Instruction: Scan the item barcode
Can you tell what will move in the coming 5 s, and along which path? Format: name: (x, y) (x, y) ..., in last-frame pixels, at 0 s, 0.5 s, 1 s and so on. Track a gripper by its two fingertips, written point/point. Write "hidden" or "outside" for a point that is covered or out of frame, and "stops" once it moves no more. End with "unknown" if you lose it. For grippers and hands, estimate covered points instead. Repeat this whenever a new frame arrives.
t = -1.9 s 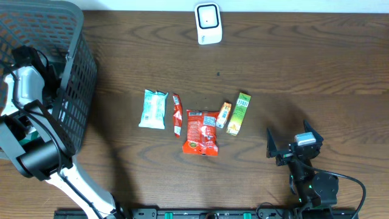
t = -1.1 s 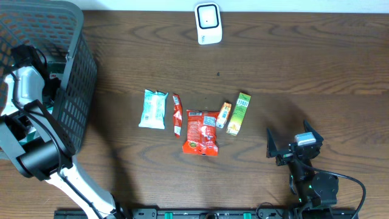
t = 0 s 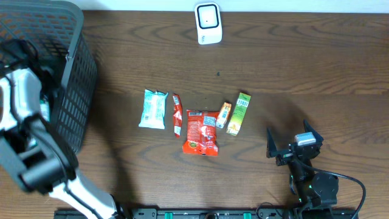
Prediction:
green 3M gloves package: (44, 103) (44, 103) (44, 103) (44, 103) (43, 103) (39, 103) (29, 97) (10, 80) (36, 47) (129, 59) (169, 76)
robot's left gripper: (36, 92)/(37, 91) outside outside/(24, 68) (41, 101)/(68, 93) (49, 108)/(73, 102) (41, 111)/(53, 107) (37, 111)/(38, 111) outside (27, 39)/(28, 39) (134, 67)/(134, 66) (180, 79)/(180, 79)

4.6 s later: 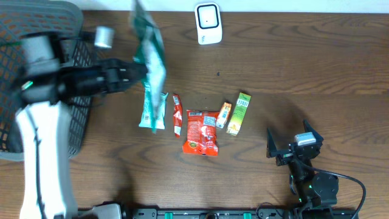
green 3M gloves package: (150, 64) (173, 79) (181, 91) (172, 95) stops
robot's left gripper: (151, 71)/(151, 70) (182, 81)/(182, 81) (179, 95)/(183, 89) (154, 90)/(170, 84) (116, 77)/(142, 73) (93, 80)/(122, 74) stops
robot's right gripper: (268, 129)/(301, 121) (268, 129)/(301, 121) (268, 129)/(301, 121) (268, 129)/(301, 121) (268, 129)/(301, 121) (268, 129)/(301, 121) (268, 129)/(301, 121) (268, 129)/(301, 121) (268, 129)/(301, 121) (284, 126)/(322, 119) (279, 99)/(314, 95)

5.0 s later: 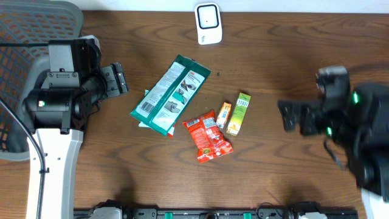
green and yellow drink carton: (238, 114) (238, 114) (238, 114) (238, 114) (238, 114) (243, 114) (250, 109) (260, 98) stops
robot's right gripper: (279, 99)/(314, 95) (255, 96)/(276, 99) (237, 99)/(264, 105) (234, 101)/(254, 107) (231, 101)/(247, 106) (240, 102)/(251, 104) (248, 95)/(258, 96) (257, 81)/(267, 81) (255, 89)/(270, 89) (250, 105)/(270, 105) (250, 103)/(267, 103)

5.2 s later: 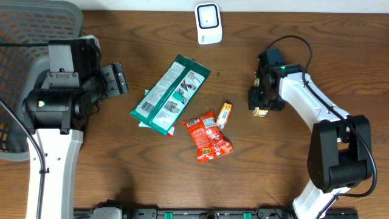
robot's right gripper: (251, 106)/(266, 107) (253, 113)/(267, 114) (255, 111)/(265, 112) (248, 110)/(276, 112) (256, 105)/(272, 106) (260, 119)/(272, 121) (255, 118)/(268, 120) (251, 116)/(265, 117) (254, 113)/(266, 114) (254, 111)/(266, 113) (256, 112)/(264, 112)

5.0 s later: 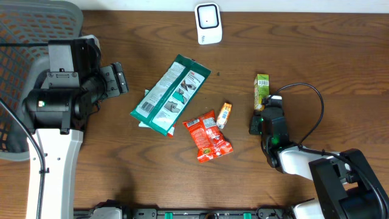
green and yellow drink carton: (261, 95) (260, 97) (260, 104) (261, 111) (266, 123) (264, 118) (264, 95) (266, 91) stops
robot's right gripper: (256, 112)/(264, 112) (257, 114)/(264, 114) (260, 118)/(268, 118) (264, 111)/(272, 111) (266, 108)/(274, 109) (265, 103)/(273, 103) (271, 81)/(275, 81) (266, 84)/(275, 84) (282, 62)/(295, 65) (256, 79)/(271, 82) (238, 90)/(253, 90)

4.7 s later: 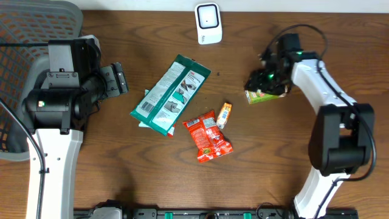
green and yellow drink carton: (266, 91) (267, 93) (268, 94) (269, 97) (270, 101) (270, 101) (270, 101) (269, 101) (265, 101) stops
robot's right gripper: (244, 89)/(258, 91) (240, 84)/(256, 84) (261, 83)/(279, 87) (261, 81)/(281, 96) (261, 90)/(281, 107) (254, 108)/(271, 116) (269, 97)/(290, 92) (257, 103)/(275, 97) (252, 106)/(268, 98) (250, 107)/(269, 96) (256, 103)/(276, 91)

